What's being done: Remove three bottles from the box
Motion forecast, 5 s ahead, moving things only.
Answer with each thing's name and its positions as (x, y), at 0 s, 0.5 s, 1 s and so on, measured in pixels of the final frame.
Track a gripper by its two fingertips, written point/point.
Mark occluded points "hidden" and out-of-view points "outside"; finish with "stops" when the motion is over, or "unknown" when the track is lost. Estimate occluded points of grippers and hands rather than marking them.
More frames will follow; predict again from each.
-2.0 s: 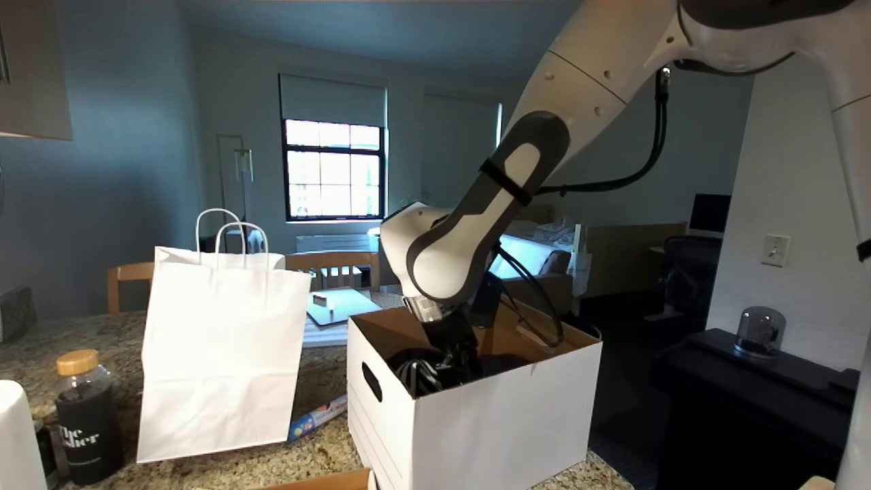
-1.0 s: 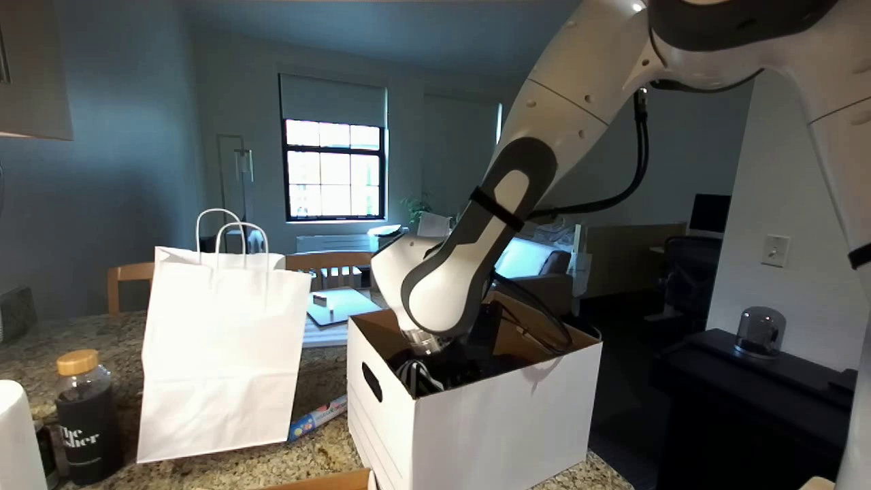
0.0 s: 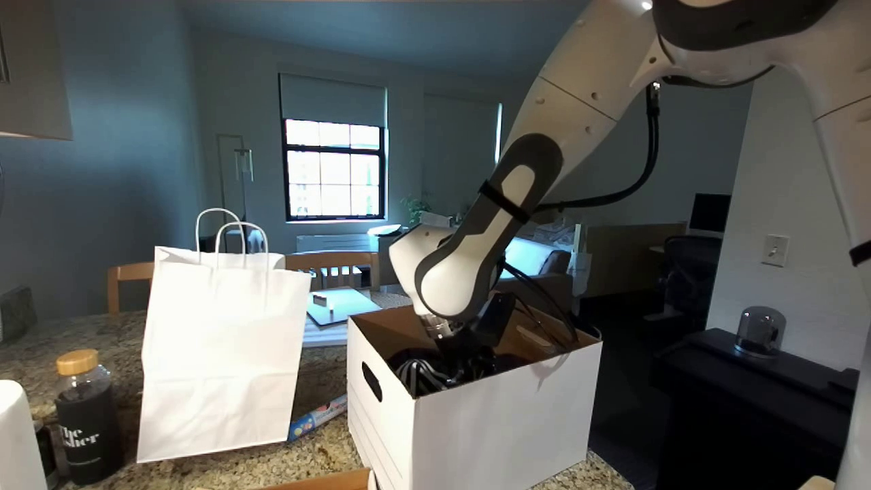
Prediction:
gripper: (496, 387)/(484, 422) (513, 384)/(498, 414) (518, 383)/(501, 411) (522, 382)/(505, 409) (529, 377)/(516, 407) (536, 371)/(527, 402) (552, 362)/(547, 395) (557, 341)/(560, 376) (521, 355)/(523, 388) (488, 378)/(489, 411) (482, 379)/(483, 413)

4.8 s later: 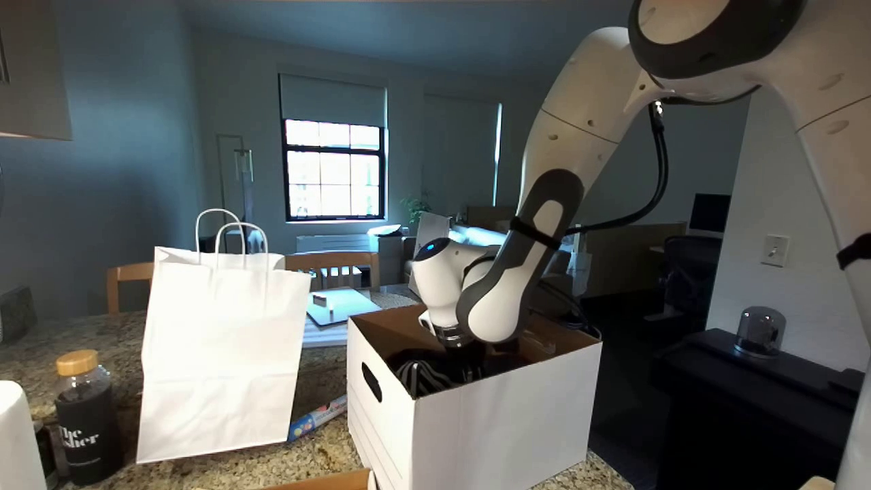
gripper: (482, 380)/(483, 414) (483, 377)/(484, 411) (500, 374)/(500, 408) (506, 372)/(506, 407) (498, 375)/(498, 410) (484, 378)/(484, 415) (474, 379)/(471, 417) (469, 388)/(460, 427) (467, 403)/(451, 441) (462, 404)/(445, 442) (462, 406)/(441, 443)

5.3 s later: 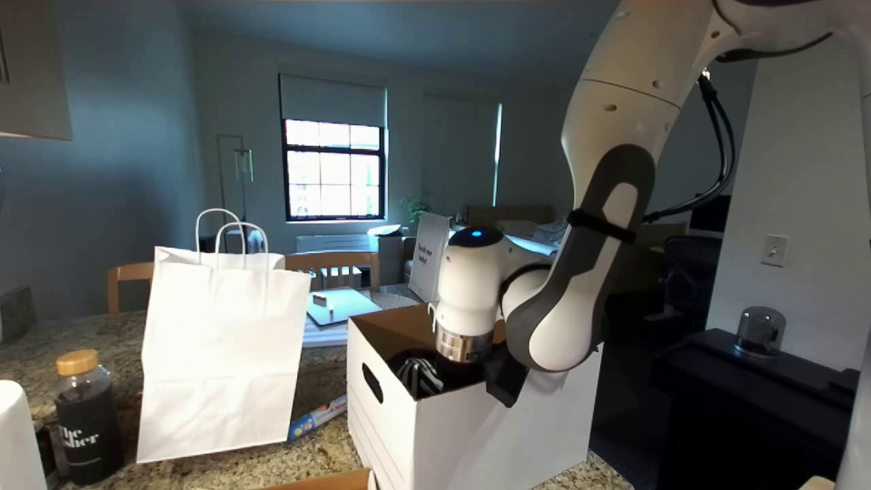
gripper: (463, 406)/(441, 443) (461, 406)/(439, 441) (463, 361)/(446, 388) (476, 339)/(465, 360) (486, 378)/(475, 398) (493, 387)/(480, 406) (494, 391)/(480, 409) (487, 392)/(473, 411) (474, 392)/(461, 412) stops

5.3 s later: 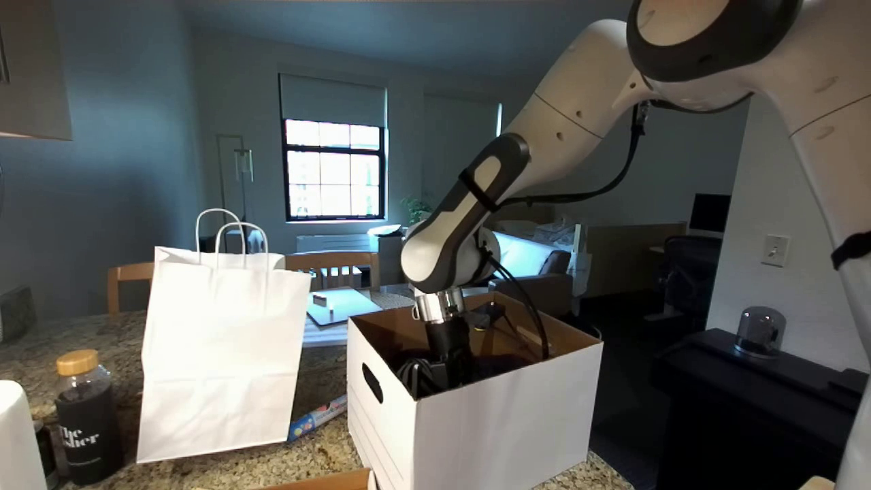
clear plastic bottle with blue cap: hidden hidden hidden hidden hidden hidden hidden hidden (485, 347) (492, 265) (496, 239)
dark jacket with white stripes: (460, 384) (460, 384) (460, 384) (460, 384) (460, 384) (460, 384) (458, 380) (455, 377) (453, 369) (454, 336) (457, 323)
gripper: (472, 400)/(457, 420) (470, 415)/(455, 435) (473, 421)/(456, 440) (476, 426)/(459, 444) (474, 432)/(459, 447) (474, 435)/(463, 446) (474, 435)/(463, 447) (481, 422)/(470, 434) (482, 356)/(472, 369) (489, 272)/(480, 283) (489, 244)/(481, 254)

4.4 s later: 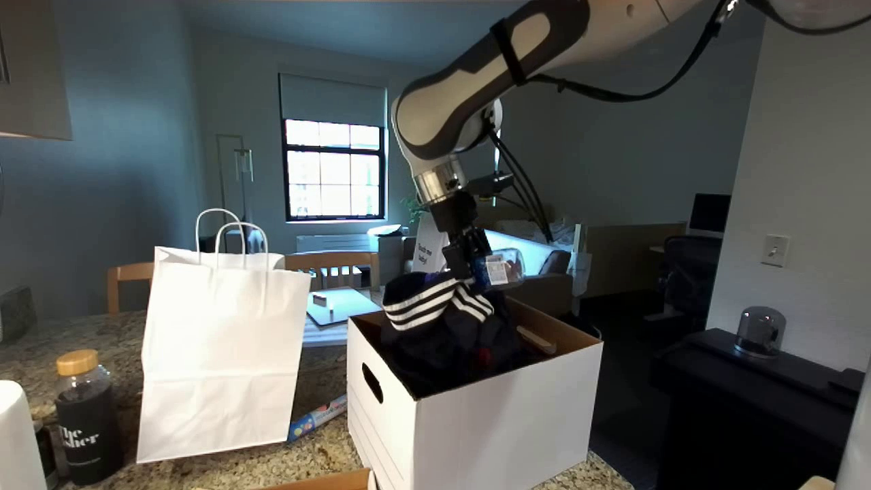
clear plastic bottle with blue cap: (491, 271) (495, 244) (499, 220) (501, 221) (497, 226) (487, 234) (477, 243) (448, 264) (379, 309) (317, 361) (273, 429)
dark jacket with white stripes: (453, 339) (456, 326) (459, 314) (462, 315) (459, 319) (460, 336) (462, 352) (463, 363) stops
gripper: (489, 285)/(480, 296) (487, 247)/(478, 258) (496, 237)/(487, 247) (499, 239)/(492, 249) (499, 237)/(489, 250) (501, 233)/(493, 244) (495, 233)/(488, 244) (454, 241)/(448, 255) (372, 286)/(357, 311) (326, 343)/(306, 376) (276, 426)/(258, 464)

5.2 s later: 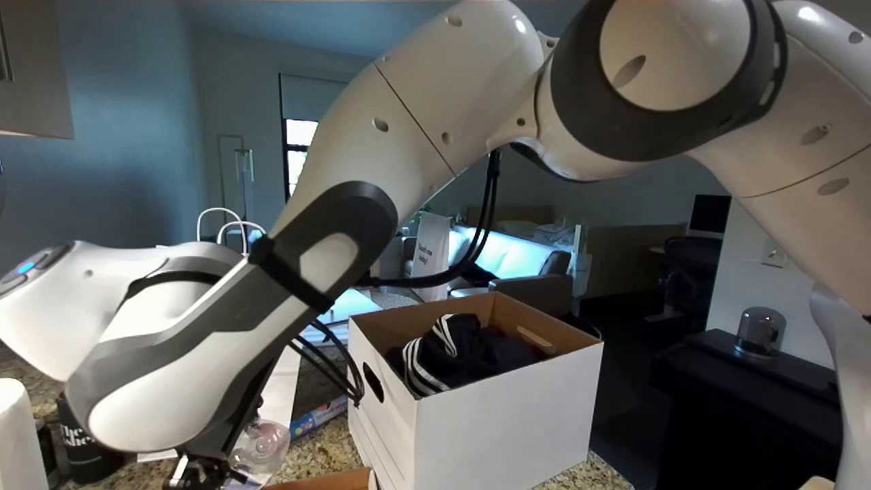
clear plastic bottle with blue cap: (256, 456) (255, 451) (278, 442) (317, 444) (335, 448) (347, 454) (347, 466) (347, 478) (347, 487) stops
gripper: (260, 438)/(241, 478) (258, 429)/(239, 468) (284, 423)/(266, 460) (327, 424)/(311, 463) (344, 426)/(330, 465) (355, 434)/(344, 471) (338, 454)/outside (333, 443)/outside (333, 443)/outside (331, 433)/outside (316, 373)/(283, 426)

